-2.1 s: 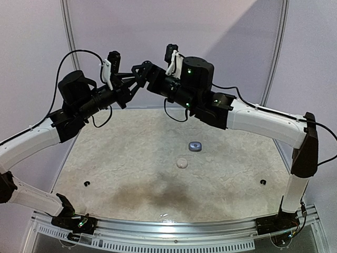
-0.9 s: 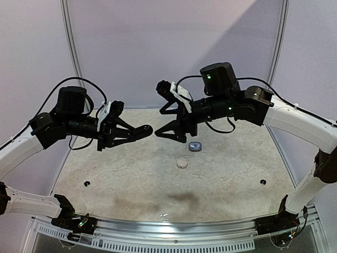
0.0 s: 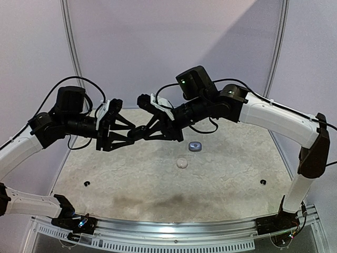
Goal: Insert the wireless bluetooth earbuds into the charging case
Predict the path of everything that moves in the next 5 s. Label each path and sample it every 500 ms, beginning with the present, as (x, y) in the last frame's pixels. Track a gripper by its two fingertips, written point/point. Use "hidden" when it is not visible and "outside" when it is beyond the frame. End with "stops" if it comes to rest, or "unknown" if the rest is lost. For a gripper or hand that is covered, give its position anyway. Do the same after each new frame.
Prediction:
black charging case: (138, 133) (135, 119) (132, 102) (132, 103) (133, 101) (133, 102) (135, 107) (136, 112) stops
robot's left gripper: (134, 127)/(133, 141) (130, 113)/(129, 126) (129, 104)/(127, 115) (132, 106)/(130, 112) (132, 105)/(131, 111) (133, 104)/(132, 110) (133, 107)/(133, 113) (134, 112)/(134, 120) (135, 119)/(134, 126) (136, 119)/(135, 125) (136, 117)/(135, 122)
robot's right gripper: (144, 138)/(144, 133) (140, 118)/(141, 113) (138, 109)/(139, 104) (137, 110)/(138, 105) (138, 109)/(139, 104) (138, 109)/(139, 104) (137, 114)/(143, 97) (136, 117)/(142, 102) (137, 111)/(144, 97) (136, 109)/(144, 95) (145, 90)/(154, 83)

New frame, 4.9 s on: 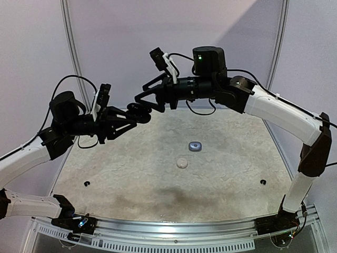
black charging case: (138, 113) (134, 113) (131, 112) (130, 110) (130, 110) (130, 110) (130, 110) (130, 110) (130, 109) (130, 107) (130, 99)
black earbud: (263, 182) (263, 182) (263, 182) (263, 182) (263, 182) (262, 184) (261, 186) (261, 185) (258, 178) (240, 156) (175, 94)
robot's left gripper: (136, 118)/(136, 122) (132, 118)/(133, 122) (129, 117)/(130, 121) (128, 115)/(128, 119) (128, 115)/(128, 119) (128, 114)/(128, 118) (128, 114)/(128, 118) (128, 114)/(128, 118) (127, 114)/(128, 118) (129, 111)/(130, 115) (129, 100)/(131, 106)
robot's right gripper: (137, 99)/(145, 88) (228, 126)/(241, 128) (266, 169)/(273, 171) (266, 176)/(270, 177) (265, 179)/(268, 180) (264, 181)/(266, 182) (262, 184)/(265, 186) (262, 185)/(264, 186) (263, 183)/(264, 183) (252, 145)/(253, 146) (178, 70)/(180, 70)

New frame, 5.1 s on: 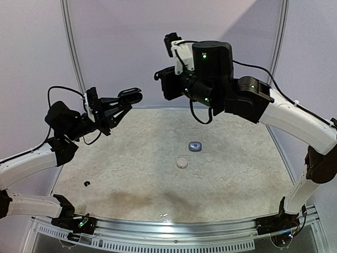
black charging case: (130, 96) (133, 92) (138, 102) (135, 112) (135, 114) (135, 114) (135, 117) (136, 121) (136, 125) (137, 127) (138, 127)
black earbud: (156, 76) (152, 69) (146, 68) hidden (187, 186) stops
robot's left gripper: (128, 99)/(131, 105) (131, 95)/(133, 98) (136, 106)/(137, 108) (132, 116)/(134, 118) (132, 117)/(134, 120) (132, 117)/(134, 120) (135, 120)/(135, 125) (135, 124)/(135, 129) (136, 126)/(135, 133) (136, 128)/(135, 134) (136, 131)/(135, 137)
robot's right gripper: (161, 73)/(163, 72) (157, 67)/(159, 66) (154, 68)/(154, 68) (180, 148)/(180, 148) (192, 181)/(192, 181) (187, 179)/(191, 178) (156, 114)/(176, 104) (136, 141)/(145, 116) (136, 130)/(146, 109) (138, 130)/(148, 112) (139, 122)/(151, 106)

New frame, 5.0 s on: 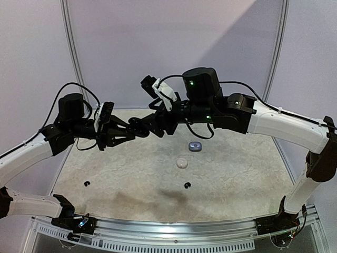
black charging case: (138, 128) (139, 124) (138, 120) (136, 118) (135, 116) (134, 116) (134, 116) (134, 116) (133, 115) (131, 108) (130, 101)
black earbud: (187, 185) (187, 185) (187, 185) (187, 185) (187, 185) (187, 185) (187, 185) (187, 185) (187, 182) (175, 139) hidden
robot's left gripper: (136, 131)/(135, 137) (136, 128)/(135, 133) (136, 124)/(136, 129) (134, 122)/(135, 126) (132, 121)/(133, 125) (132, 121)/(133, 125) (132, 121)/(133, 125) (132, 121)/(133, 124) (131, 120)/(133, 123) (127, 113)/(130, 116) (131, 106)/(135, 109)
robot's right gripper: (139, 122)/(151, 106) (141, 120)/(154, 104) (140, 109)/(155, 96) (177, 104)/(190, 104) (187, 168)/(197, 166) (184, 182)/(191, 180) (186, 183)/(191, 182) (187, 184)/(190, 183) (187, 181)/(189, 181) (178, 145)/(180, 145) (150, 85)/(150, 85)

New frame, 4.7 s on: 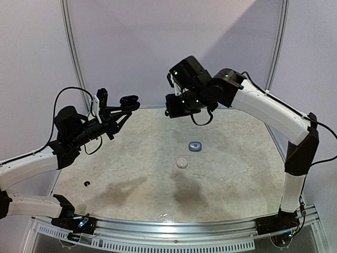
black charging case: (130, 104) (130, 99) (131, 95) (131, 95) (131, 96) (132, 98) (132, 99) stops
robot's left gripper: (128, 109)/(131, 112) (132, 102)/(135, 105) (131, 100)/(134, 102) (130, 99)/(134, 102) (130, 100)/(134, 102) (130, 102)/(134, 104) stops
robot's right gripper: (169, 111)/(170, 111) (141, 78)/(141, 78) (131, 87)/(131, 87) (131, 88)/(131, 88) (132, 91)/(132, 91) (130, 91)/(130, 91) (131, 94)/(131, 94) (128, 96)/(130, 95) stops

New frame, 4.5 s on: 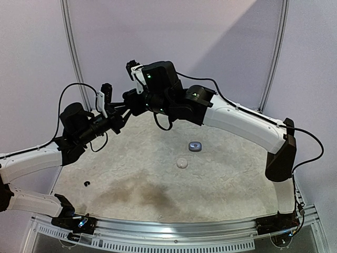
black charging case: (132, 100) (132, 100) (133, 101) (133, 101) (134, 102) (135, 103) (137, 106) (139, 109) (141, 113) (142, 116) (143, 119)
robot's left gripper: (131, 104)/(134, 106) (130, 104)/(134, 106) (130, 104)/(134, 106) (130, 104)/(134, 107) (132, 106)/(135, 109) (133, 107)/(136, 110) (136, 110)/(138, 112) (137, 114)/(139, 116) (138, 118)/(140, 121) (140, 121)/(142, 125) (141, 123)/(142, 127)
robot's right gripper: (128, 97)/(132, 95) (129, 97)/(131, 96) (131, 97)/(132, 97) (130, 99)/(131, 99) (129, 101)/(133, 99) (130, 103)/(135, 99) (132, 105)/(137, 102) (132, 109)/(136, 106) (133, 114)/(137, 111) (136, 118)/(139, 115) (138, 119)/(140, 117)

